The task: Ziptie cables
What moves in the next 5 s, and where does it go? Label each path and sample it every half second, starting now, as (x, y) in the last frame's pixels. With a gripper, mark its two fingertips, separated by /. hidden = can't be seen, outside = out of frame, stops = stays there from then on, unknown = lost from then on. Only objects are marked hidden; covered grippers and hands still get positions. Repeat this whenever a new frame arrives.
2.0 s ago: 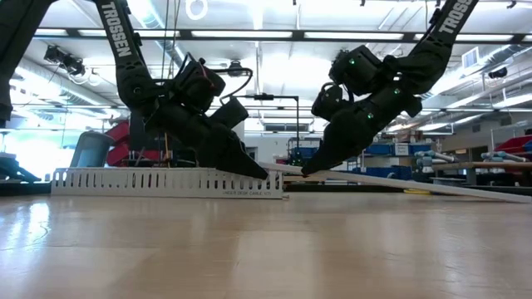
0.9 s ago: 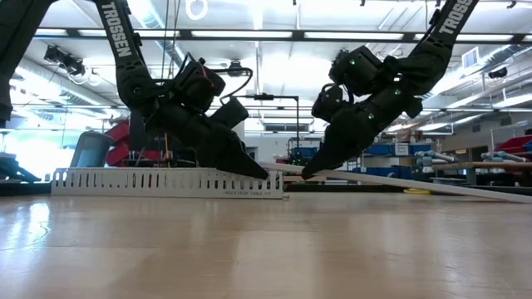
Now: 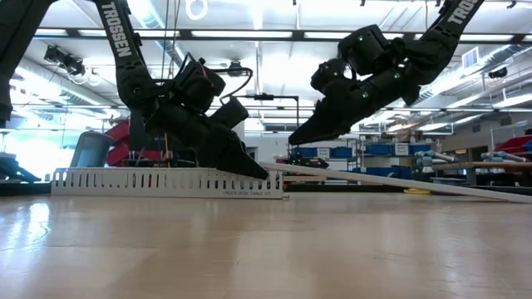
white slotted cable duct: (167, 183) (164, 183) (163, 183) (162, 183) (161, 183) (159, 183) stops
robot's left gripper: (267, 176)/(266, 176) (266, 177)/(266, 177) (265, 179)/(265, 178) (259, 175)/(257, 173) (249, 177)/(247, 176) (246, 180)/(245, 179) (246, 179)/(245, 178) (247, 178)/(245, 178) (247, 179)/(246, 177) (250, 176)/(250, 175) (255, 182)/(255, 181)
robot's right gripper: (289, 138)/(289, 139) (287, 133)/(287, 134) (287, 133)/(287, 135) (287, 133)/(287, 135) (287, 133)/(287, 135) (288, 135)/(288, 137) (271, 146)/(271, 146) (266, 138)/(267, 138) (276, 148)/(276, 148) stops

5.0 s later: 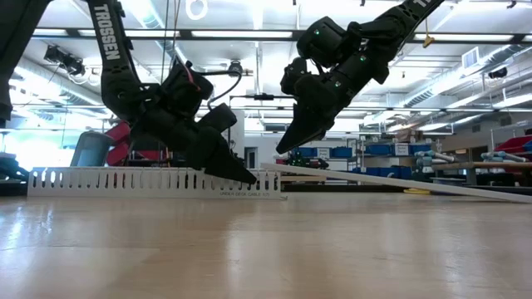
white slotted cable duct: (155, 183) (155, 183) (155, 183) (155, 183) (155, 183) (153, 183) (152, 183) (152, 183) (151, 183) (147, 183) (142, 184)
long white duct cover: (396, 183) (396, 183) (376, 180) (375, 181) (375, 181) (376, 181) (372, 179) (366, 176) (359, 173) stops
robot's left gripper: (255, 182)/(255, 181) (256, 181)/(255, 181) (256, 181)/(256, 180) (256, 181)/(255, 180) (255, 177)/(254, 176) (240, 182)/(236, 181) (237, 179)/(234, 178) (237, 179)/(234, 178) (235, 182)/(232, 182) (230, 190)/(224, 187) (214, 182)/(208, 179)
robot's right gripper: (278, 149)/(278, 149) (275, 158)/(275, 158) (258, 161)/(258, 161) (258, 161)/(258, 161) (259, 162)/(259, 162) (260, 162)/(260, 162) (254, 162)/(254, 162) (213, 150)/(213, 150) (223, 145)/(223, 145) (233, 148)/(233, 148) (242, 144)/(242, 144)

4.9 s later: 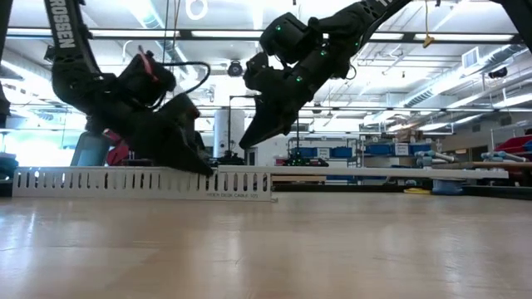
long white duct cover: (358, 172) (356, 172) (356, 171) (345, 171) (335, 171) stops
robot's left gripper: (220, 178)/(213, 173) (208, 187)/(201, 184) (208, 187)/(202, 184) (208, 186)/(203, 184) (209, 186)/(205, 185) (218, 183)/(215, 182) (220, 182)/(216, 179) (195, 180)/(186, 176) (191, 179)/(184, 178) (200, 181)/(195, 180) (200, 181)/(196, 180)
robot's right gripper: (242, 144)/(242, 144) (245, 155)/(245, 155) (236, 157)/(236, 157) (201, 158)/(201, 158) (249, 161)/(249, 161) (228, 170)/(228, 170) (230, 171)/(230, 171) (234, 172)/(234, 172) (233, 172)/(233, 172) (233, 172)/(233, 172) (232, 166)/(232, 166)

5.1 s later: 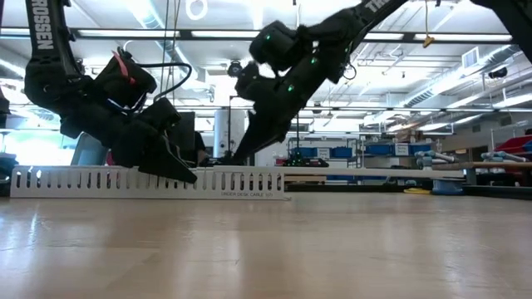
white slotted cable duct: (148, 183) (152, 182) (164, 172) (162, 174) (184, 183) (187, 183) (188, 183) (186, 183) (184, 183) stops
long white duct cover: (336, 171) (339, 172) (349, 163) (334, 174) (343, 172) (346, 172) (348, 172) (348, 172) (347, 171) (343, 171) (331, 170)
robot's left gripper: (200, 181)/(196, 180) (203, 179)/(200, 178) (214, 170)/(211, 168) (213, 172)/(210, 171) (230, 182)/(230, 182) (235, 181)/(235, 180) (231, 184)/(230, 183) (216, 183)/(213, 181) (208, 185)/(203, 185) (208, 183)/(204, 185) (209, 181)/(206, 181)
robot's right gripper: (236, 157)/(236, 157) (256, 162)/(256, 162) (244, 142)/(244, 142) (256, 165)/(256, 165) (253, 170)/(253, 170) (258, 173)/(258, 173) (257, 174)/(257, 174) (258, 174)/(258, 174) (258, 174)/(258, 174) (245, 166)/(245, 166) (238, 143)/(238, 143)

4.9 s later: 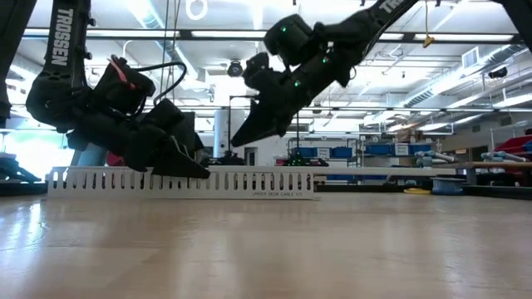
white slotted cable duct: (180, 183) (180, 183) (163, 183) (155, 183) (159, 182) (174, 181) (190, 180) (205, 180) (221, 182) (232, 183) (231, 183)
long white duct cover: (332, 170) (331, 170) (317, 170) (311, 170) (314, 170) (327, 169) (340, 168) (350, 168) (357, 169) (361, 170) (356, 170)
robot's left gripper: (209, 181)/(206, 181) (209, 183)/(205, 182) (195, 178)/(187, 177) (185, 174)/(176, 173) (182, 179)/(173, 179) (185, 172)/(178, 171) (204, 188)/(198, 189) (241, 190)/(240, 191) (253, 188)/(253, 188) (255, 181)/(253, 179) (215, 193)/(207, 193)
robot's right gripper: (233, 144)/(233, 144) (242, 154)/(242, 154) (242, 155)/(242, 155) (241, 154)/(241, 154) (241, 154)/(241, 154) (244, 156)/(244, 156) (245, 158)/(245, 158) (265, 171)/(265, 171) (251, 170)/(251, 170) (254, 173)/(254, 173) (255, 173)/(255, 173)

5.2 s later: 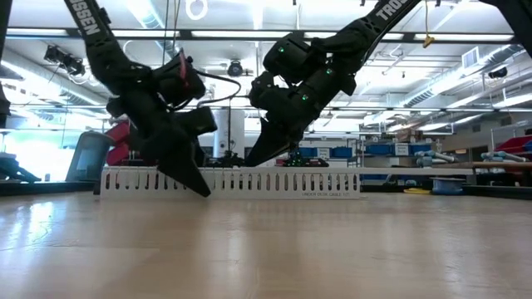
robot's left gripper: (214, 195)/(207, 195) (215, 180)/(213, 179) (229, 184)/(229, 184) (229, 184)/(228, 184) (229, 184)/(229, 184) (228, 185)/(228, 185) (229, 184)/(229, 184) (229, 183)/(229, 184) (236, 176)/(236, 177) (234, 179)/(234, 180) (234, 180)/(234, 181)
robot's right gripper: (255, 173)/(255, 173) (254, 173)/(254, 173) (254, 173)/(254, 173) (254, 173)/(254, 173) (255, 170)/(255, 170) (284, 177)/(284, 177) (254, 161)/(254, 161) (261, 156)/(261, 156) (261, 156)/(261, 156) (263, 157)/(263, 157) (279, 174)/(279, 174)

